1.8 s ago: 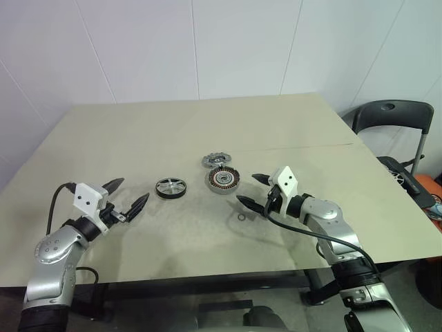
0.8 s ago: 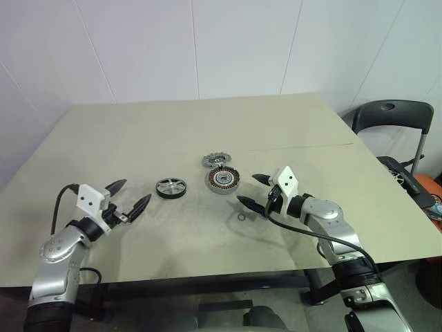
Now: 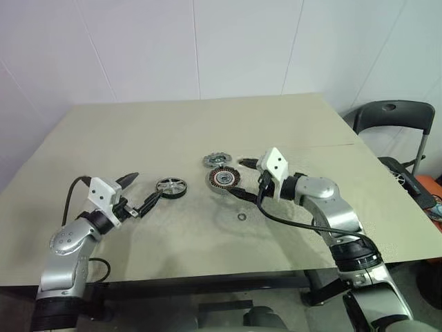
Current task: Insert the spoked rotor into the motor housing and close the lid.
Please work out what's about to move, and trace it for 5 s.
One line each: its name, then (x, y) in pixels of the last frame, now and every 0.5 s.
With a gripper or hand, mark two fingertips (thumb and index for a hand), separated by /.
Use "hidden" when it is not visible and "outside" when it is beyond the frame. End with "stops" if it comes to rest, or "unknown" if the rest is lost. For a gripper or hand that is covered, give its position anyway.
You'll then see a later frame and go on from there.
motor housing with copper windings: (223, 180) (223, 180) (223, 180) (223, 180) (223, 180) (220, 178) (212, 190) (203, 202) (198, 210) stops
gray motor lid: (217, 160) (217, 160) (217, 160) (217, 160) (215, 160) (209, 160) (201, 169) (193, 177) (189, 183) stops
left gripper: (139, 173)/(163, 190) (146, 171)/(169, 190) (143, 173)/(166, 191) (140, 174)/(164, 192) (139, 175)/(164, 193) (138, 176)/(162, 194) (136, 176)/(160, 194) (134, 176)/(159, 194) (135, 177)/(159, 195) (142, 188)/(164, 207) (148, 199)/(169, 218)
right gripper: (238, 162)/(225, 188) (224, 166)/(219, 195) (223, 168)/(219, 198) (222, 170)/(220, 201) (222, 170)/(220, 199) (218, 167)/(216, 194) (212, 178)/(209, 206) (205, 189)/(202, 217) (204, 190)/(199, 221) (220, 196)/(215, 224) (237, 202)/(231, 228)

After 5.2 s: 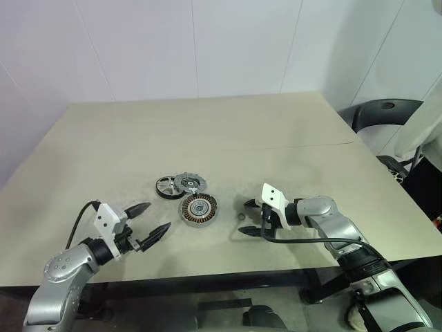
small metal bearing ring: (241, 217) (234, 210) (224, 200) (200, 202) (198, 205) stops
left gripper: (151, 203)/(171, 223) (149, 203)/(169, 222) (147, 203)/(168, 223) (147, 205)/(167, 223) (146, 205)/(167, 225) (146, 205)/(167, 225) (146, 205)/(167, 224) (146, 204)/(167, 223) (146, 204)/(167, 223) (146, 203)/(166, 223) (143, 196)/(164, 212)
right gripper: (243, 204)/(238, 229) (235, 200)/(231, 217) (224, 195)/(222, 202) (199, 198)/(198, 205) (198, 201)/(195, 208) (197, 203)/(195, 209) (197, 203)/(195, 209) (197, 203)/(195, 209) (196, 198)/(194, 211) (195, 191)/(191, 214) (215, 191)/(210, 208)
human hand: outside outside (425, 111)/(416, 116) (399, 155)/(389, 159) (378, 156)/(374, 158) (371, 149)/(367, 151) (369, 148)/(366, 149) (369, 147)/(366, 149) (371, 149)/(367, 150) (374, 151)/(370, 153) (314, 170)/(307, 174)

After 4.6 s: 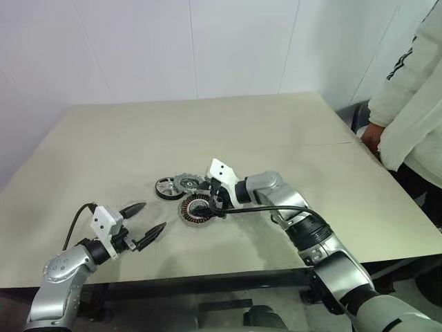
small metal bearing ring: (198, 206) (198, 206) (198, 206) (201, 207) (214, 201) (244, 209) (244, 209) (244, 209) (244, 209) (227, 203) (207, 198)
left gripper: (146, 203)/(166, 222) (142, 194)/(164, 210) (138, 186)/(161, 197) (141, 182)/(164, 194) (141, 179)/(164, 194) (141, 182)/(164, 196) (143, 180)/(165, 195) (145, 187)/(167, 203) (144, 185)/(167, 203) (142, 189)/(165, 206) (139, 193)/(162, 210)
right gripper: (195, 187)/(190, 212) (219, 193)/(215, 207) (243, 199)/(241, 203) (257, 193)/(253, 219) (256, 192)/(253, 221) (255, 193)/(251, 221) (249, 195)/(243, 220) (245, 198)/(238, 219) (242, 205)/(239, 214) (225, 200)/(223, 206) (207, 194)/(205, 201)
human hand: (379, 156)/(376, 158) (297, 174)/(289, 178) (215, 191)/(203, 198) (209, 205)/(198, 209) (225, 204)/(216, 206) (262, 194)/(252, 200) (312, 153)/(306, 157) (342, 141)/(334, 144) (337, 142)/(325, 144) (336, 142)/(323, 144) (334, 142)/(321, 143)

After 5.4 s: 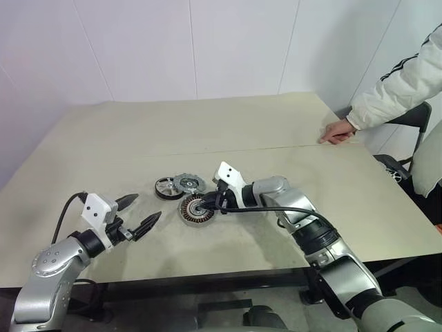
left gripper: (139, 194)/(162, 211) (137, 194)/(160, 212) (136, 196)/(158, 213) (133, 198)/(156, 214) (133, 199)/(155, 216) (133, 200)/(154, 216) (133, 199)/(155, 216) (134, 196)/(156, 213) stops
right gripper: (200, 199)/(197, 205) (197, 201)/(195, 207) (197, 202)/(194, 208) (197, 203)/(194, 209) (197, 203)/(194, 209) (196, 203)/(194, 209) (195, 198)/(192, 210) (194, 188)/(188, 210) (194, 193)/(192, 200) (196, 203)/(194, 208) (194, 196)/(192, 201)
human hand: (332, 141)/(320, 142) (330, 140)/(318, 141) (330, 140)/(318, 141) (336, 142)/(323, 142) (365, 152)/(355, 153) (399, 166)/(392, 165) (427, 174)/(421, 173) (433, 179)/(425, 176) (415, 173)/(408, 172) (398, 167)/(389, 168) (390, 164)/(382, 163)

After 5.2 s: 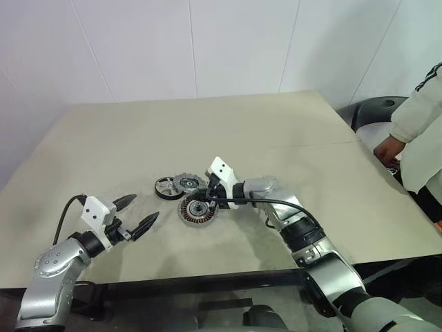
spoked rotor with black rim: (171, 188) (171, 188) (171, 188) (171, 188) (169, 186) (157, 171) (203, 187) (249, 204) (258, 207) stops
left gripper: (137, 194)/(160, 212) (137, 195)/(159, 212) (136, 195)/(159, 211) (142, 194)/(161, 201) (158, 195)/(169, 191) (164, 192)/(174, 184) (156, 188)/(170, 186) (147, 183)/(165, 188) (143, 184)/(160, 198) (137, 189)/(152, 211) (135, 191)/(151, 215)
right gripper: (193, 194)/(191, 198) (192, 192)/(191, 196) (196, 181)/(194, 186) (218, 184)/(216, 200) (237, 187)/(235, 218) (239, 189)/(238, 220) (254, 187)/(250, 213) (270, 185)/(262, 207) (282, 194)/(275, 205) (286, 206)/(282, 202) (276, 210)/(267, 197)
human hand: (387, 163)/(379, 161) (386, 162)/(380, 160) (387, 163)/(381, 160) (321, 163)/(313, 162) (182, 164)/(171, 165) (159, 161)/(150, 161) (204, 175)/(194, 176) (249, 189)/(239, 190) (316, 181)/(303, 183) (394, 167)/(378, 170) outside

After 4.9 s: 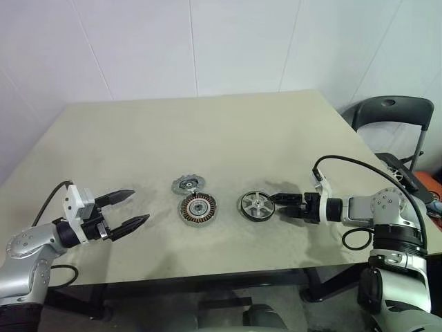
motor housing with copper windings: (198, 210) (195, 210) (193, 210) stops
gray motor lid: (189, 184) (186, 185) (184, 185) stops
small metal bearing ring: (199, 207) (196, 207) (193, 208) (191, 208) (189, 209) hidden hidden hidden hidden hidden hidden
spoked rotor with black rim: (258, 206) (252, 205) (239, 202) (214, 198) (189, 194) (187, 201) (186, 202) (188, 207) (190, 210) stops
left gripper: (135, 191)/(150, 215) (136, 190)/(151, 214) (136, 190)/(152, 214) (137, 191)/(153, 215) (137, 192)/(155, 216) (139, 192)/(156, 216) (139, 190)/(157, 214) (140, 190)/(157, 214) (138, 190)/(155, 214) (136, 198)/(154, 219) (137, 200)/(156, 221)
right gripper: (278, 211)/(268, 199) (269, 207)/(263, 199) (253, 202)/(251, 198) (229, 197)/(227, 193) (205, 192)/(202, 188) (200, 199)/(197, 195) (198, 199)/(195, 196) (207, 203)/(195, 191) (213, 187)/(205, 186) (195, 181)/(190, 190) (184, 190)/(182, 194)

